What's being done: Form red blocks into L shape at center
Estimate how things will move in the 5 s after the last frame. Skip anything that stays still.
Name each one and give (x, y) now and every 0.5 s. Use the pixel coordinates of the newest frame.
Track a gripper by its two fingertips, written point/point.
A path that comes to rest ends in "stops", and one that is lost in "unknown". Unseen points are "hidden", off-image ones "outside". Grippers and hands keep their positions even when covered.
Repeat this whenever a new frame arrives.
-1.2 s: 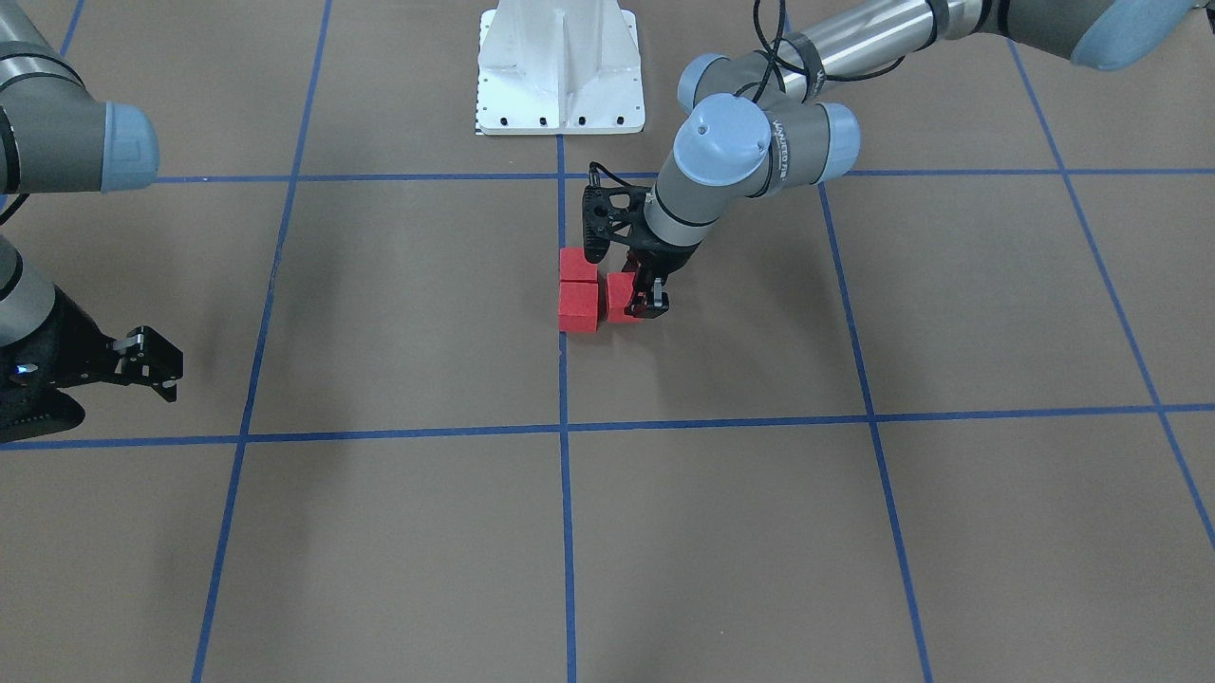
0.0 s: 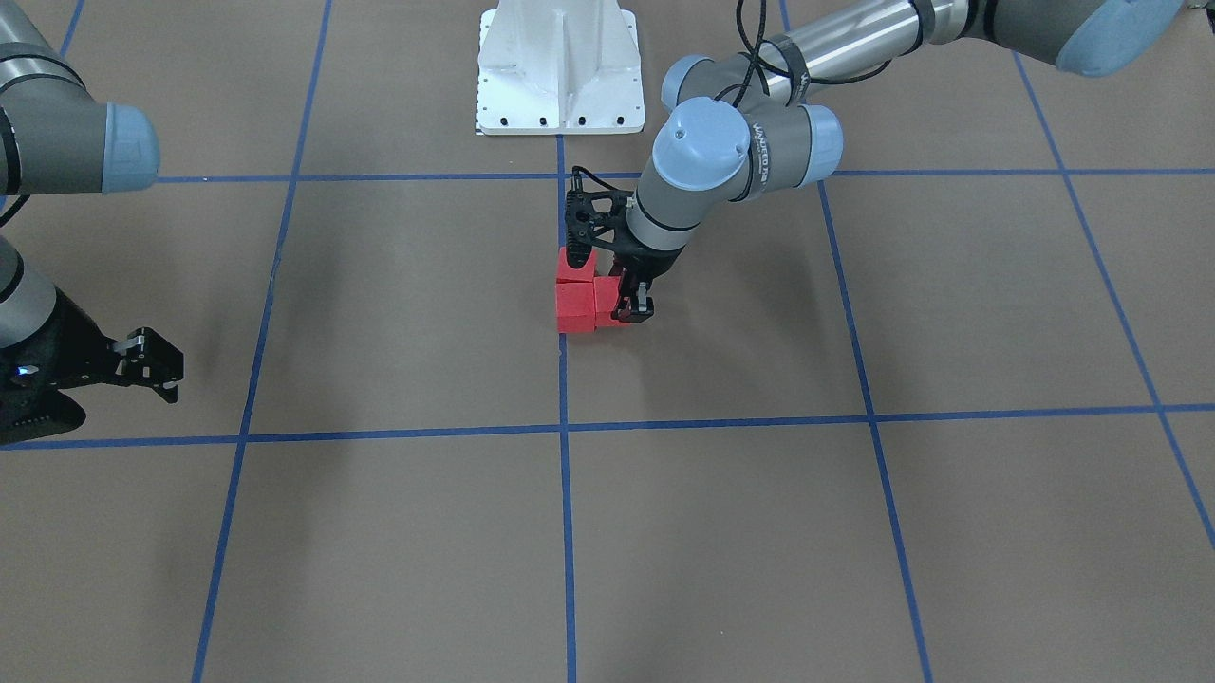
robot's left gripper: (617, 313)/(616, 279) (619, 315)/(617, 281) (621, 315)/(619, 282) (620, 314)/(619, 280) (620, 313)/(619, 280) (620, 313)/(619, 280) (620, 316)/(619, 276) (621, 317)/(619, 264) (681, 327)/(671, 268) (860, 375)/(826, 317) (1078, 364)/(1006, 326)
robot's right gripper: (171, 397)/(78, 415) (171, 398)/(78, 416) (171, 398)/(78, 416) (171, 398)/(78, 416) (171, 398)/(78, 416) (171, 398)/(78, 416) (173, 398)/(79, 416) (173, 398)/(80, 416) (167, 397)/(74, 416) (133, 399)/(38, 415) (31, 395)/outside

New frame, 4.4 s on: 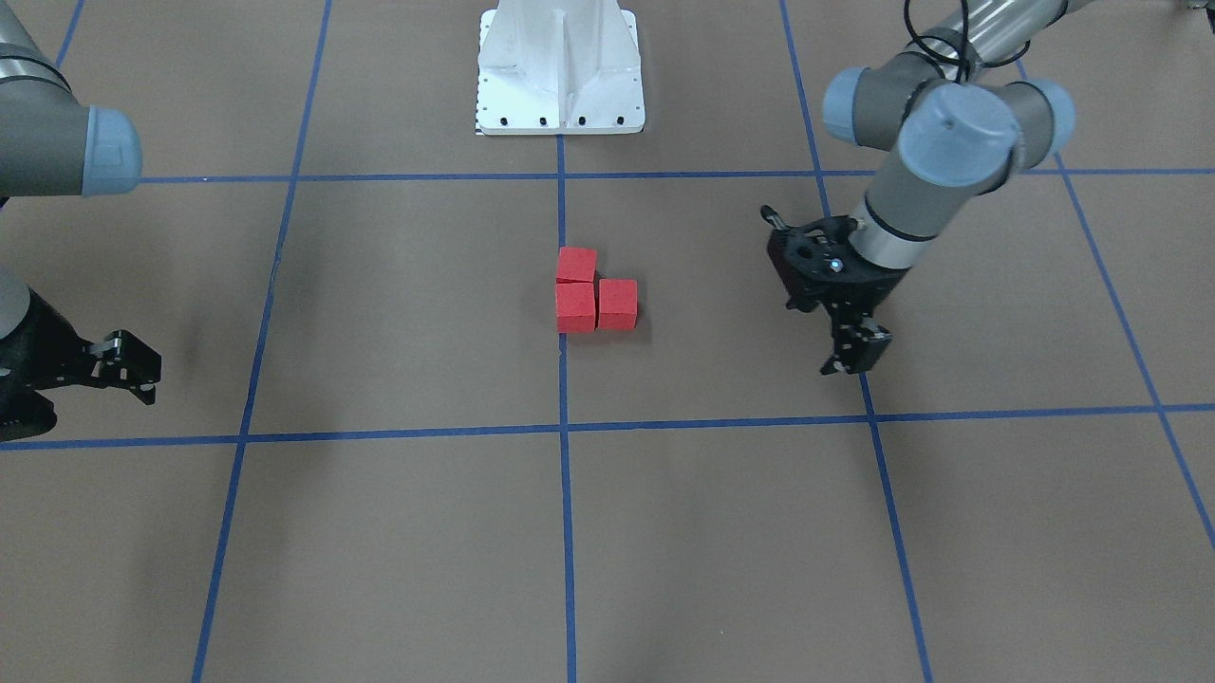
robot's left gripper: (824, 368)/(795, 309) (1048, 371)/(981, 328) (1204, 322)/(1123, 303) outside outside outside stops
robot's right gripper: (144, 398)/(50, 415) (51, 397)/outside outside outside outside outside outside outside outside stops

